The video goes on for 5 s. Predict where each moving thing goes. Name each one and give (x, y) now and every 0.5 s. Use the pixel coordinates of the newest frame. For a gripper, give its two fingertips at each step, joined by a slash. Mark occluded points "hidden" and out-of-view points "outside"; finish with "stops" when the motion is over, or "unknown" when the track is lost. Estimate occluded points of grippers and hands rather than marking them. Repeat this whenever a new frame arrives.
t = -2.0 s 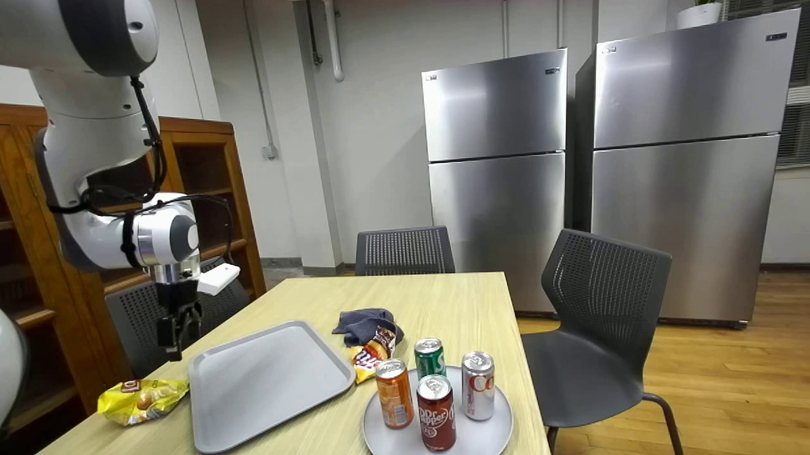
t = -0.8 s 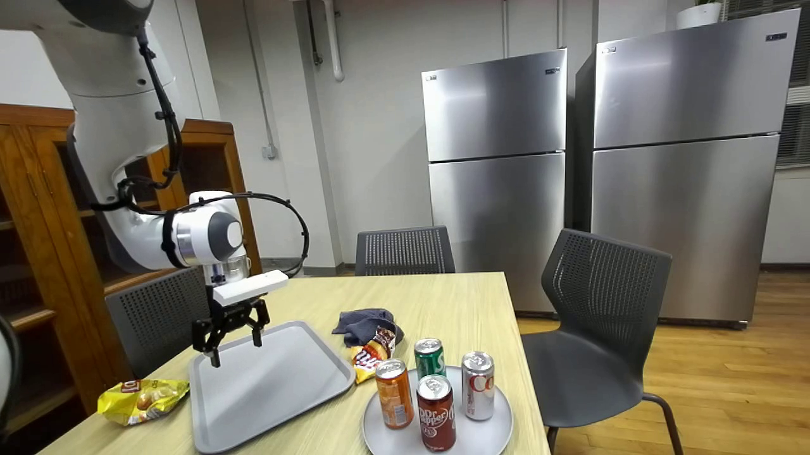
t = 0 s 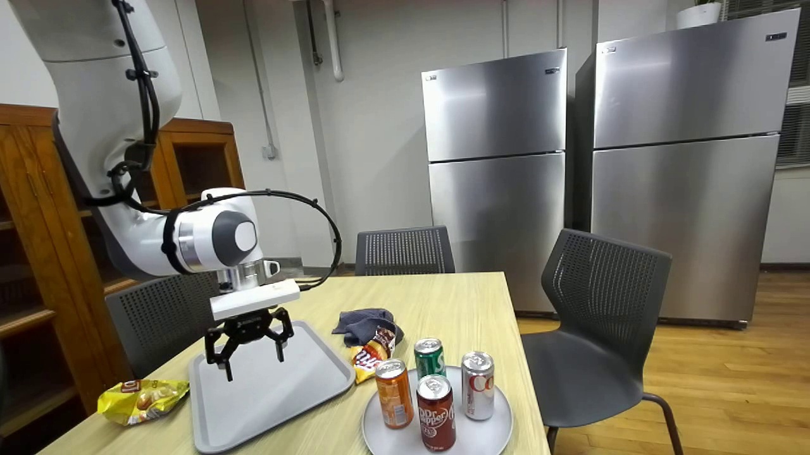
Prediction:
gripper: (279, 360)/(233, 378) (280, 361)/(234, 380) (280, 362)/(234, 380) (291, 354)/(248, 375) (325, 348)/(286, 372) (364, 341)/(332, 365) (374, 348)/(345, 373) (383, 354)/(356, 380) (390, 357)/(362, 382) (397, 362)/(369, 388) (402, 367)/(373, 394)

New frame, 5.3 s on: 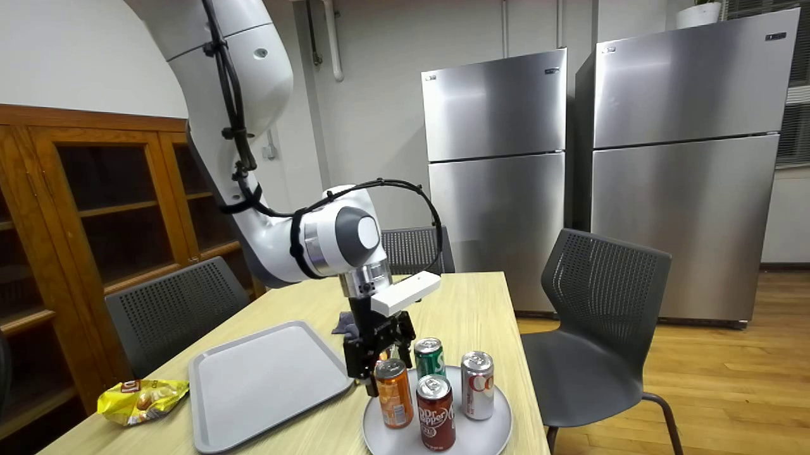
orange soda can: (395, 393) (393, 394) (391, 393) (369, 373) (335, 359) (302, 347) (276, 344) (260, 349) (252, 355) stops
gripper: (405, 368)/(376, 395) (402, 378)/(382, 397) (399, 377)/(380, 395) (378, 358)/(359, 375) (342, 344)/(323, 360) (310, 331)/(292, 347) (285, 330)/(268, 344) (268, 334)/(251, 348) (258, 341)/(241, 355) (258, 338)/(236, 355) (262, 324)/(236, 344)

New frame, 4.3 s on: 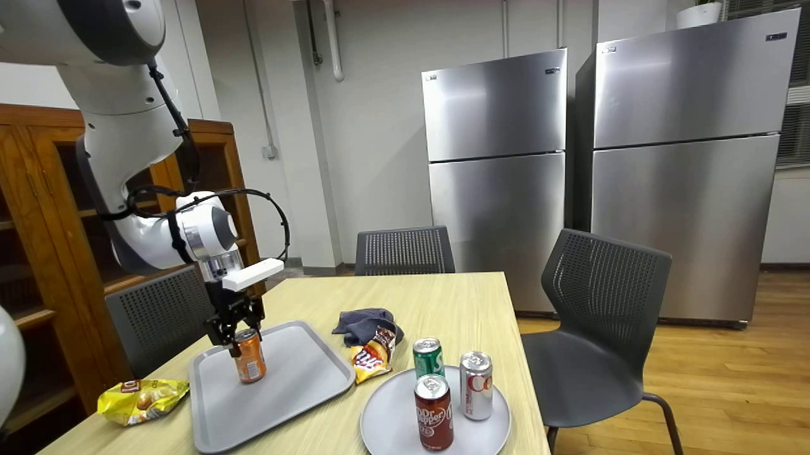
gripper: (257, 341)/(239, 355) (260, 329)/(234, 349) (270, 315)/(241, 335) (288, 307)/(254, 325) (307, 320)/(269, 335) (334, 322)/(294, 336) (355, 323)/(315, 336) (379, 325)/(338, 338) (405, 327)/(362, 340) (439, 323)/(395, 337) (444, 324)/(399, 338)

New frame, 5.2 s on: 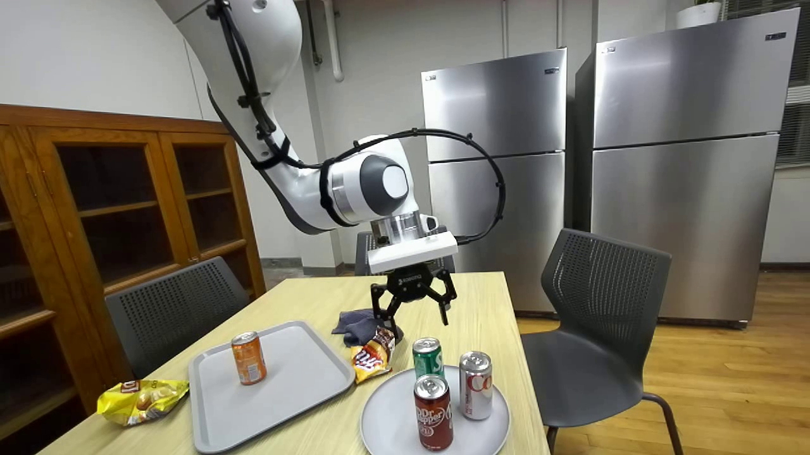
gripper: (444, 324)/(399, 338) (444, 324)/(399, 338) (444, 326)/(399, 340) (447, 332)/(403, 346) (447, 337)/(405, 350) (449, 343)/(407, 356) (452, 351)/(410, 365) (454, 353)/(412, 366) (454, 354)/(413, 368) (452, 357)/(417, 369) (449, 360)/(422, 370)

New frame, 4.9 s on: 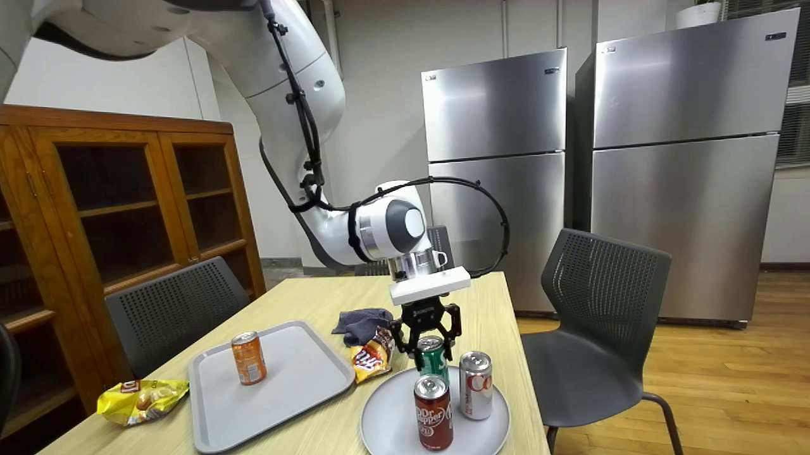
green soda can: (433, 365) (432, 359) (422, 340) (396, 331) (358, 332) (329, 334) (314, 337) (307, 337) (302, 336) stops
gripper: (449, 360)/(422, 370) (449, 356)/(422, 366) (439, 331)/(414, 343) (412, 323)/(388, 334) (373, 322)/(349, 334) (343, 325)/(319, 337) (327, 328)/(304, 341) (323, 332)/(301, 344) (317, 328)/(296, 340) (312, 327)/(292, 340) (311, 330)/(291, 342)

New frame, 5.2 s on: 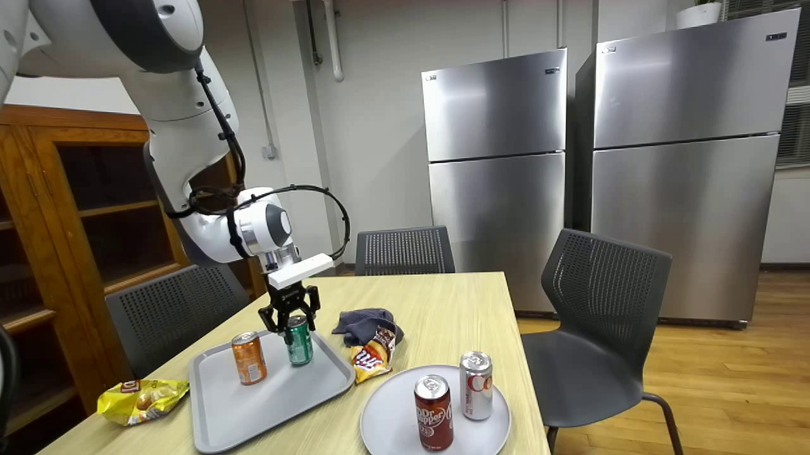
gripper: (311, 330)/(291, 343) (317, 312)/(288, 331) (322, 291)/(294, 311) (333, 281)/(304, 301) (349, 280)/(319, 299) (349, 280)/(318, 299) (349, 280)/(318, 299) (350, 282)/(319, 300) (360, 281)/(324, 299) (372, 286)/(331, 302) (394, 300)/(348, 315)

